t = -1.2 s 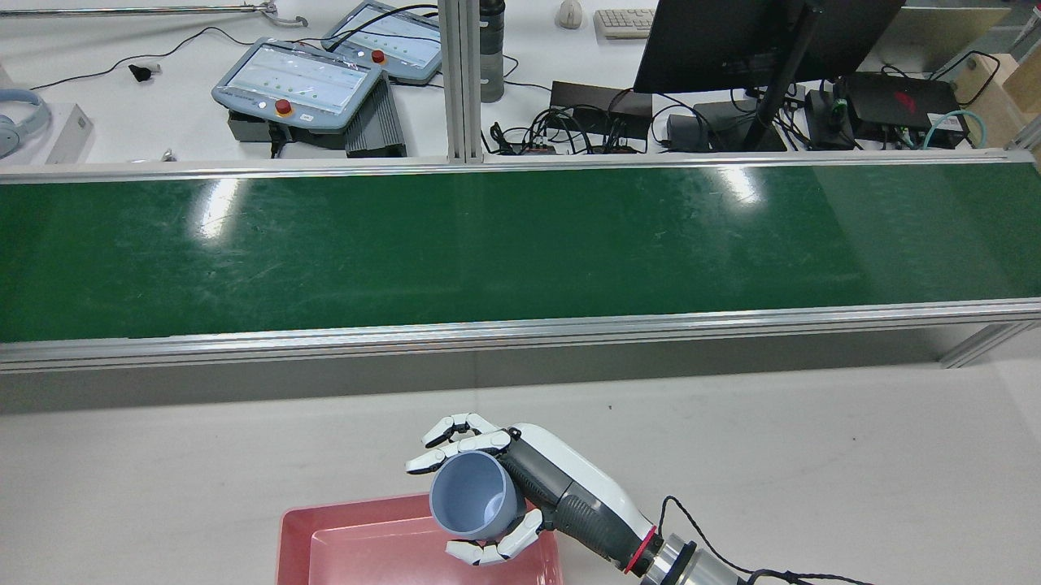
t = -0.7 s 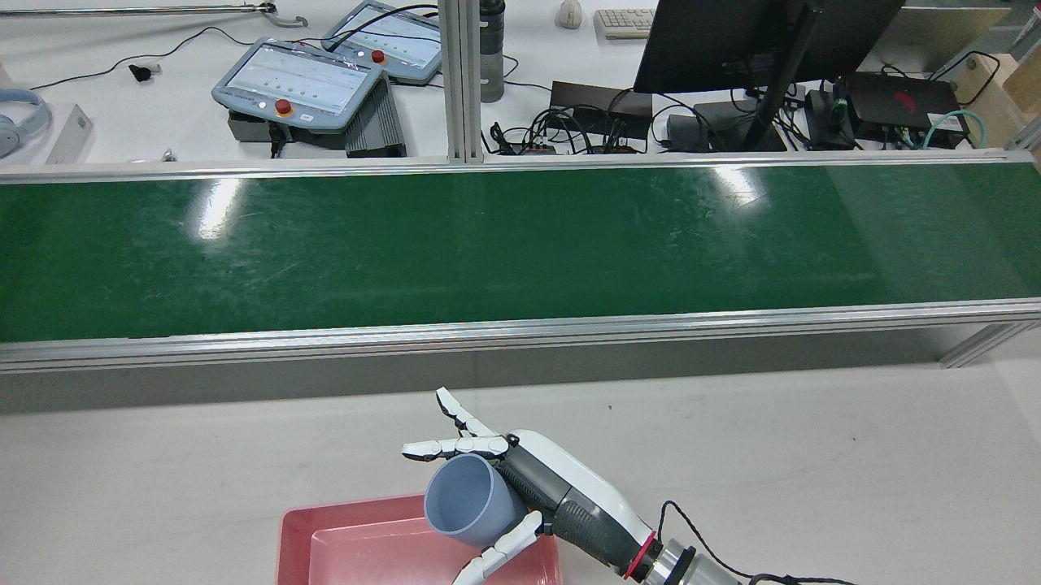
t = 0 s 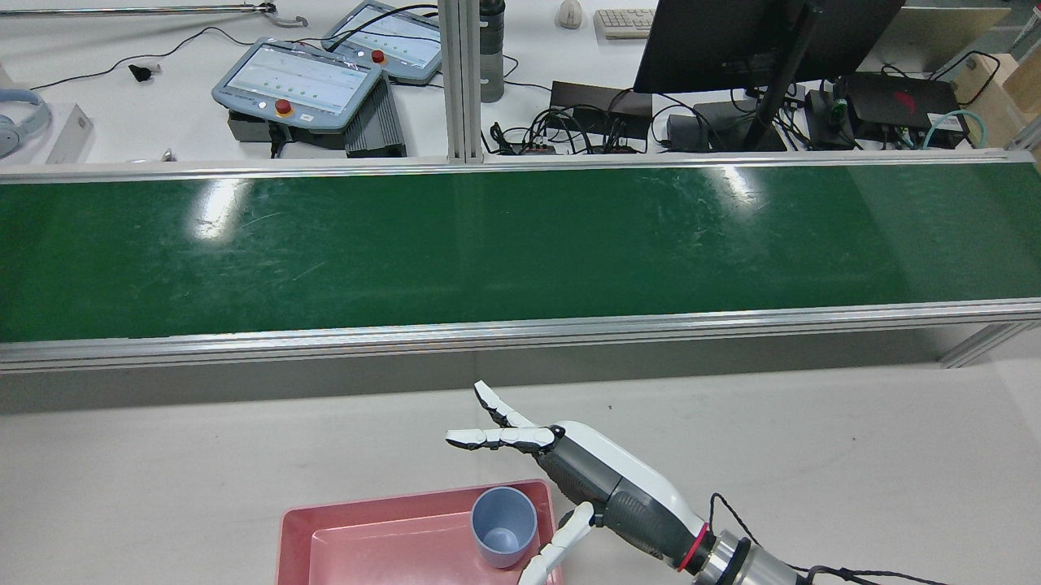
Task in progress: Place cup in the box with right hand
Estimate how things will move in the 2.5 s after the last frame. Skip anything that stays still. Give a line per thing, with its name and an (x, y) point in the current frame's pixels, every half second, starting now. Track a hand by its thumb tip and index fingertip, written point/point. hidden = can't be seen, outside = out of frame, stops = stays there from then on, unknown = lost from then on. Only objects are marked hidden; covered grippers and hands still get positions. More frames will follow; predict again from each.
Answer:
robot hand: (522, 583)/(447, 437) (663, 450)/(604, 328) (812, 279)/(782, 152) (902, 204)/(900, 100) (924, 174)/(925, 78) (939, 153)/(942, 63)

